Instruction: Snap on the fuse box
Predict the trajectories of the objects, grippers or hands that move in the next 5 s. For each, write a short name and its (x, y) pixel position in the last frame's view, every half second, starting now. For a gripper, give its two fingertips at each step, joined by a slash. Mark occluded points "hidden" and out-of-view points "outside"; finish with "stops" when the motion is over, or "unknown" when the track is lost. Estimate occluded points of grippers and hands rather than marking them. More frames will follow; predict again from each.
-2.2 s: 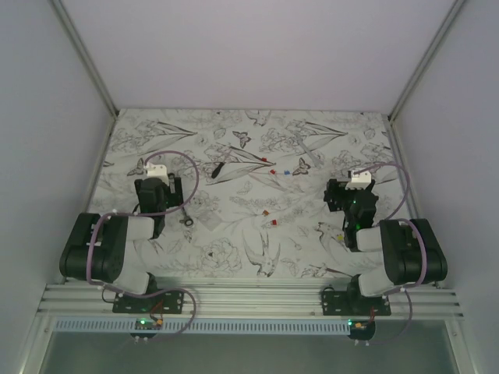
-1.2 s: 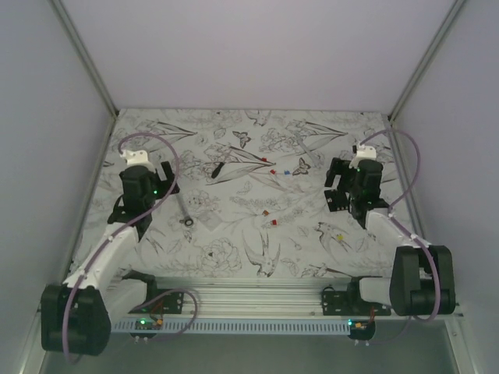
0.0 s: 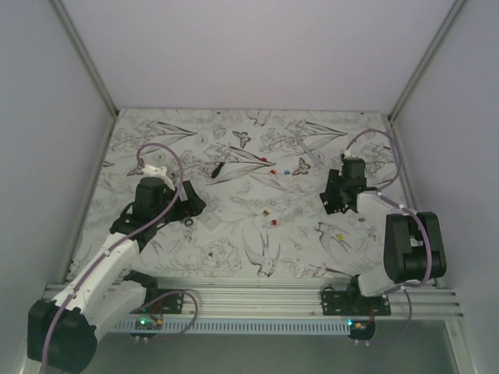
black fuse box: (333, 202) (311, 210) (311, 210) (306, 212) (297, 217) stops
small yellow fuse: (339, 237) (339, 237) (339, 237) (339, 237) (339, 237) (339, 237) (339, 237) hidden (327, 227) (327, 227) hidden
left gripper: (187, 182)/(203, 209) (188, 183)/(205, 210) (190, 185)/(208, 212) (195, 189)/(213, 216) (201, 194)/(219, 223) (206, 192)/(218, 223) (208, 193)/(215, 223) stops
right gripper: (324, 198)/(332, 171) (303, 202)/(306, 172) (301, 202)/(304, 174) (298, 209)/(300, 180) (292, 219)/(293, 190) (315, 223)/(322, 208) (328, 230)/(340, 239) (327, 232)/(340, 238) (323, 226)/(337, 231) stops

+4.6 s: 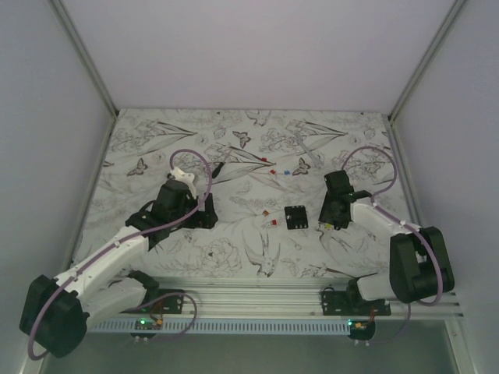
left gripper: (209, 194)/(214, 224) (209, 194)/(214, 224) (209, 194)/(214, 224) (209, 194)/(214, 224) (208, 193)/(214, 224) (208, 193)/(214, 224) (208, 193)/(215, 224) (209, 194)/(218, 224) (210, 195)/(220, 225) (215, 196)/(225, 226) (231, 196)/(241, 226)
right gripper: (320, 222)/(337, 228) (322, 224)/(338, 230) (323, 226)/(340, 232) (321, 223)/(339, 231) (319, 220)/(337, 230) (320, 222)/(336, 229) (320, 220)/(335, 227) (317, 220)/(334, 225) (318, 221)/(333, 224) (320, 223)/(331, 225) (316, 219)/(322, 222)

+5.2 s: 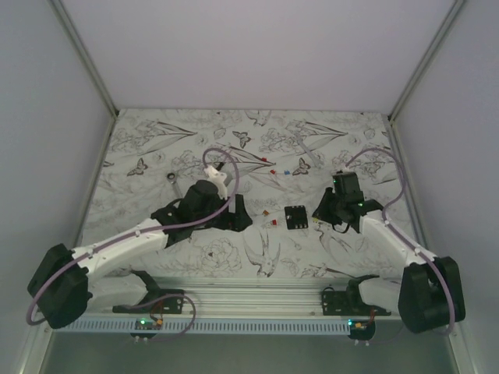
small yellow fuse: (316, 219) (298, 207) (288, 202) (288, 203) (281, 199) (274, 204) (273, 212) (275, 213) (275, 209) hidden hidden
left gripper: (239, 196)/(248, 226) (263, 195)/(270, 220) (279, 193)/(284, 211) (281, 198)/(284, 207) (276, 200)/(278, 205) (271, 205)/(272, 209) (270, 213)/(271, 217) (271, 213)/(272, 219) (268, 209)/(271, 218) (241, 197)/(246, 218) (229, 192)/(233, 220)
right gripper: (313, 216)/(318, 219) (297, 204)/(300, 208) (287, 198)/(291, 203) (288, 198)/(292, 203) (282, 193)/(294, 203) (285, 195)/(281, 207) (280, 204)/(277, 215) (277, 208)/(276, 215) (278, 207)/(277, 212) (296, 208)/(298, 213) (303, 209)/(307, 214)

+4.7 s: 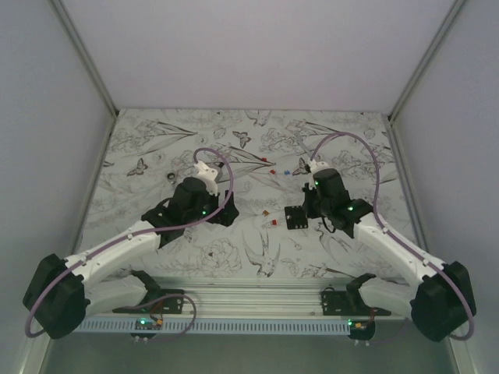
right gripper: (305, 209)/(308, 214) (302, 210)/(306, 214) (300, 211)/(304, 214) (299, 212)/(303, 213) (299, 212)/(303, 213) (298, 213)/(302, 214) stops

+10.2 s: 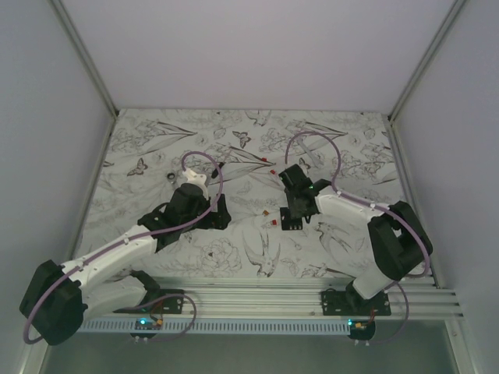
small yellow fuse: hidden hidden (300, 213) (292, 216) (281, 218) hidden hidden hidden hidden (278, 219) (278, 219)
right gripper: (292, 215)/(296, 217) (293, 213)/(298, 215) (297, 211)/(302, 213) (298, 212)/(302, 213) (297, 213)/(301, 215) (281, 218)/(286, 219) (272, 223)/(279, 223) (270, 224)/(279, 225) (270, 223)/(279, 225) (278, 219)/(285, 220) (290, 213)/(295, 215)

